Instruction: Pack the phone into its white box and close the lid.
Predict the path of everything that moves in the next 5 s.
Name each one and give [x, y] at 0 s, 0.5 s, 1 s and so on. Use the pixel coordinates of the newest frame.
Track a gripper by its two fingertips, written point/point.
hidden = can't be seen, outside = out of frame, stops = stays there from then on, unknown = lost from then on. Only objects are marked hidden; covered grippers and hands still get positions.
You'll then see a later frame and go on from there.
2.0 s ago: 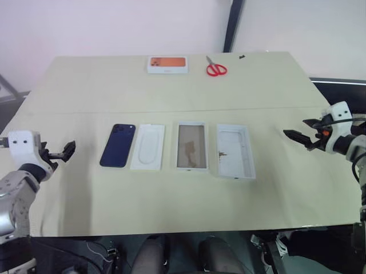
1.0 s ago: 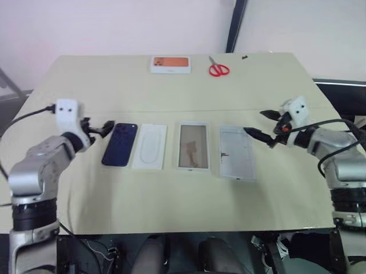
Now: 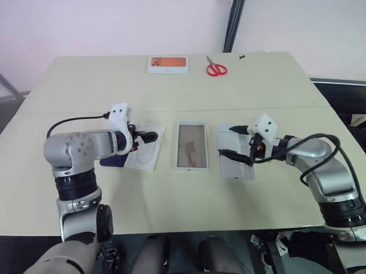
white insert tray: [145, 147] [146, 147] [149, 147] [152, 146] [162, 120] [199, 145] [193, 140] [196, 142] [195, 145] stops
left gripper: [158, 135]/[143, 141] [155, 141]/[143, 146] [158, 145]/[144, 148] [144, 146]/[141, 147] [152, 118]/[150, 119] [190, 139]/[188, 141] [184, 135]/[182, 137] [188, 137]/[186, 139] [176, 131]/[162, 136] [146, 138]/[129, 142] [136, 159]/[118, 158]
right gripper: [218, 151]/[229, 128] [218, 152]/[228, 130] [217, 152]/[228, 131] [217, 153]/[227, 131] [218, 153]/[228, 130] [221, 154]/[231, 131] [221, 154]/[231, 131] [221, 155]/[229, 131] [217, 150]/[223, 133] [203, 142]/[205, 138] [187, 140]/[188, 138]

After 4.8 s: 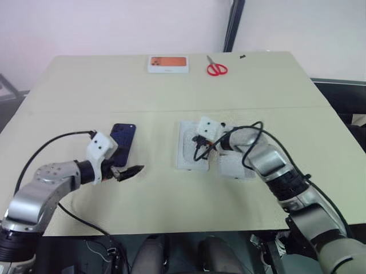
dark blue phone: [118, 145] [118, 145] [120, 144] [125, 142] [131, 140] [128, 141] [128, 141] [134, 133] [153, 131] [179, 137] [184, 139]
left gripper: [144, 166]/[126, 166] [124, 149]/[105, 146] [112, 140]/[98, 144] [126, 141]/[112, 146] [139, 142]/[125, 148] [136, 139]/[123, 146] [129, 137]/[122, 141] [130, 129]/[127, 132] [148, 128]/[145, 131] [174, 134]/[171, 137] [179, 136]/[177, 139]
right gripper: [192, 140]/[193, 138] [179, 141]/[180, 139] [160, 147]/[162, 144] [151, 153]/[152, 150] [142, 158]/[143, 155] [140, 159]/[141, 156] [141, 160]/[143, 157] [147, 147]/[148, 144] [171, 139]/[173, 137] [206, 142]/[207, 140] [214, 142]/[216, 140]

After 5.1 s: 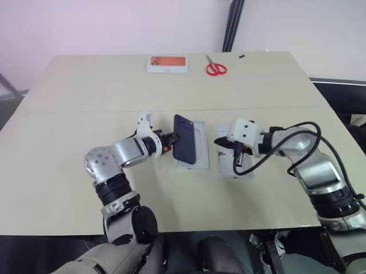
dark blue phone: [185, 139] [189, 143] [193, 145] [193, 146] [193, 146] [193, 146] [191, 146] [200, 152] [211, 159] [220, 165] [217, 165]
white box base with brown interior: [193, 146] [193, 147] [193, 147] [193, 147] [193, 147] [193, 147] [191, 147] [200, 153] [211, 160] [220, 166] [217, 166]
white box lid with blue phone picture: [234, 151] [234, 151] [234, 151] [234, 151] [234, 151] [234, 151] [236, 151] [242, 151] [248, 152] [253, 152] [253, 152]
left gripper: [180, 136]/[177, 139] [185, 139]/[181, 142] [180, 135]/[166, 139] [153, 129]/[141, 124] [155, 134]/[151, 131] [166, 147]/[164, 145] [174, 151]/[172, 149] [184, 158]/[182, 156] [195, 166]/[193, 163] [204, 172]/[201, 170] [186, 160]/[184, 158]
right gripper: [214, 142]/[216, 140] [214, 142]/[216, 139] [213, 143]/[215, 140] [212, 141]/[214, 139] [212, 142]/[214, 140] [211, 147]/[213, 144] [207, 156]/[209, 153] [216, 163]/[217, 160] [228, 169]/[229, 166] [238, 174]/[238, 171] [241, 168]/[243, 154]

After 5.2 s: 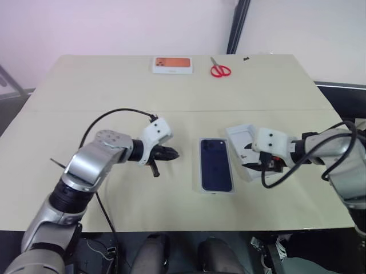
white box lid with blue phone picture: [253, 152] [253, 152] [251, 151] [244, 149] [219, 143] [194, 138] [187, 151] [183, 157] [194, 161] [208, 167] [209, 167]
left gripper: [179, 155]/[177, 153] [170, 131]/[169, 128] [171, 148]/[170, 146] [165, 163]/[165, 160] [160, 153]/[159, 150] [154, 142]/[153, 139] [160, 140]/[158, 137] [170, 145]/[168, 142] [191, 152]/[189, 149] [206, 152]/[204, 149] [182, 160]/[180, 157]
right gripper: [242, 165]/[244, 148] [235, 168]/[243, 156] [235, 165]/[245, 155] [236, 163]/[234, 159] [211, 146]/[211, 146] [186, 130]/[189, 133] [178, 152]/[184, 156] [181, 153]/[187, 158] [205, 143]/[211, 143] [228, 144]/[237, 134] [237, 152]/[239, 150]

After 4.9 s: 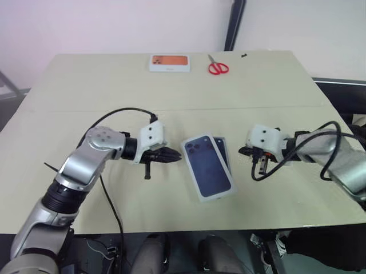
white box lid with blue phone picture: [209, 167] [209, 167] [213, 165] [213, 162] [211, 158] [211, 158] [211, 158] [211, 158] [212, 157] [216, 155] [213, 154]
left gripper: [182, 158]/[180, 155] [182, 167]/[181, 164] [192, 155]/[190, 152] [194, 146]/[193, 144] [193, 143]/[192, 140] [189, 149]/[188, 147] [191, 127]/[189, 124] [187, 145]/[185, 143] [190, 160]/[188, 157] [196, 163]/[195, 160] [195, 163]/[193, 160]
right gripper: [238, 151]/[240, 149] [232, 154]/[234, 152] [233, 155]/[234, 153] [230, 153]/[231, 151] [228, 148]/[229, 146] [228, 152]/[229, 150] [232, 139]/[233, 137] [233, 150]/[235, 148] [231, 158]/[233, 156] [232, 162]/[233, 159] [230, 159]/[232, 157]

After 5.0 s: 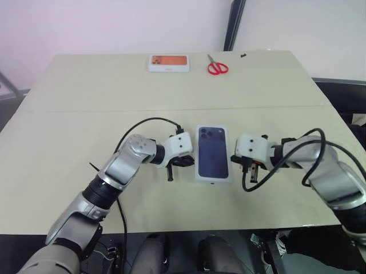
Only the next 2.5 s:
left gripper: [195, 163]/[193, 160] [195, 163]/[193, 160] [193, 156]/[191, 153] [201, 138]/[200, 135] [204, 142]/[202, 139] [152, 113]/[149, 111]
right gripper: [230, 159]/[232, 157] [231, 162]/[232, 160] [232, 165]/[234, 163] [231, 173]/[233, 171] [227, 179]/[229, 177] [242, 132]/[244, 130]

